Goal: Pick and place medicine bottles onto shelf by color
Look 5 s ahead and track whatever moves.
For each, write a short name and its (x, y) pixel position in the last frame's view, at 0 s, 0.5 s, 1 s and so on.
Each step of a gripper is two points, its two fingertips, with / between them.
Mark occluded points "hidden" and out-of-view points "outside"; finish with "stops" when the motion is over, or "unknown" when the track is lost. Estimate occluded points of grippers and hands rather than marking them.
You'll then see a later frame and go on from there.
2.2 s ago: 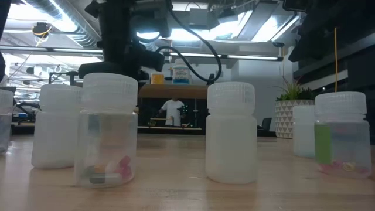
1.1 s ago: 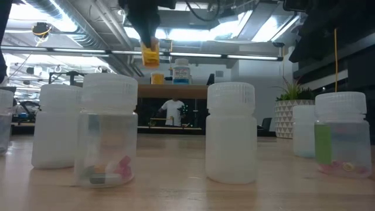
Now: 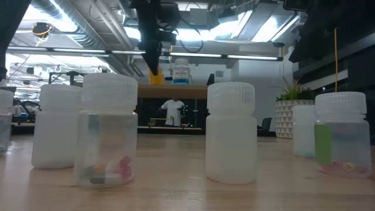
robot's left gripper: (157, 74)/(156, 75) (157, 74)/(156, 75) (156, 74)/(155, 75) (156, 74)/(155, 75) (155, 74)/(155, 74) (156, 74)/(155, 74) (157, 66)/(157, 67) (151, 53)/(148, 52) (152, 57)/(145, 51) (153, 70)/(148, 65) (156, 72)/(151, 68)

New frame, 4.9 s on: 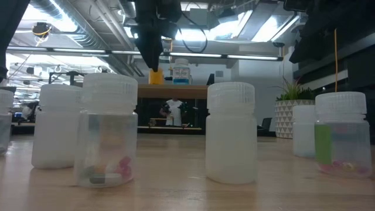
orange pill bottle: (111, 132) (111, 132) (111, 132) (111, 132) (111, 132) (111, 132) (111, 132) (111, 132) (111, 132) (121, 113) (144, 63)
robot's left gripper: (156, 71)/(151, 68) (147, 67)/(144, 62) (152, 39)/(145, 31) (138, 64)/(122, 56) (129, 71)/(112, 60) (125, 81)/(103, 73) (130, 96)/(113, 95) (127, 111)/(115, 116) (124, 114)/(114, 118) (125, 116)/(120, 117) (145, 54)/(145, 51)

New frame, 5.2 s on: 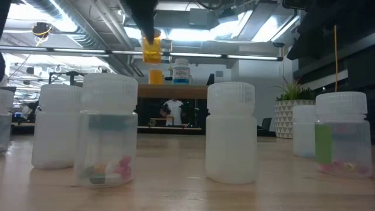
orange pill bottle: (152, 47) (152, 62) (154, 68) (154, 72) stops
robot's left gripper: (152, 44)/(152, 42) (151, 61)/(153, 60) (155, 64)/(156, 63) (154, 68)/(155, 68) (154, 68)/(155, 68) (154, 68)/(156, 68) (154, 67)/(156, 67) (153, 50)/(155, 49) (143, 27)/(134, 14) outside outside
robot's right gripper: (302, 30)/(292, 56) (302, 30)/(292, 56) (302, 30)/(292, 56) (302, 30)/(292, 56) (302, 30)/(292, 56) (302, 30)/(292, 56) (302, 30)/(292, 56) (302, 30)/(292, 56) (302, 30)/(292, 56) (304, 29)/(289, 54) (288, 7)/(278, 39)

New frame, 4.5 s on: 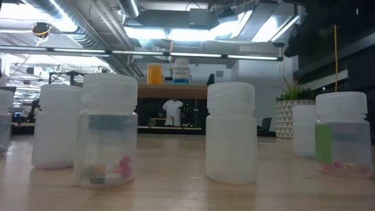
white plastic bottle: (306, 131) (306, 131) (306, 131) (306, 131) (306, 131) (306, 131) (306, 131) (306, 131) (292, 119) (239, 72) (195, 35)
robot's right gripper: (303, 28)/(288, 53) (288, 7)/(279, 39) outside/(295, 33) outside/(303, 30) (335, 34)/(298, 55) (347, 66)/(306, 78) (323, 87)/(291, 92) (325, 118)/(293, 114) (311, 119)/(296, 117) (235, 59)/(229, 62) (197, 20)/(197, 23)

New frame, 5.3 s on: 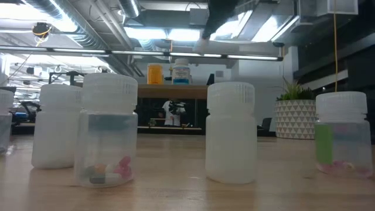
white plastic bottle: (202, 45) (212, 60) (207, 35) (177, 19) (156, 8) (148, 5) (140, 2) (137, 1) (131, 3) (128, 16) (122, 50)
robot's left gripper: outside outside outside outside outside outside (154, 4)/outside (151, 0)/outside (144, 1)/outside (118, 23)/(119, 22) (128, 50)/(132, 49)
robot's right gripper: (204, 37)/(204, 38) (213, 54)/(214, 55) (211, 25)/(210, 32) (183, 11)/(180, 19) outside outside outside outside (192, 15)/(192, 22) (256, 30)/(255, 29) (267, 11)/(269, 10)

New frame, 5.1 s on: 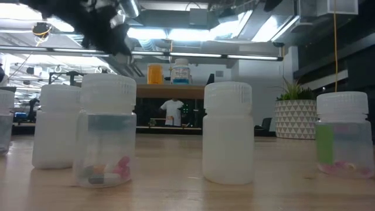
white plastic bottle: (121, 57) (121, 71) (127, 76) stops
robot's left gripper: (126, 55)/(131, 55) (123, 68)/(128, 67) (130, 76)/(136, 75) (133, 72)/(139, 71) (131, 72)/(139, 71) (140, 43)/(147, 39) (107, 6)/outside (87, 13)/outside (65, 61)/(15, 37) (87, 93)/(51, 86) (90, 96)/(55, 90)
robot's right gripper: (267, 9)/(270, 8) (267, 5)/(270, 5) (266, 5)/(269, 4) (266, 5)/(269, 4) (266, 5)/(269, 4) (268, 6)/(270, 6) (272, 8)/(274, 8) (272, 7)/(275, 10) outside outside outside

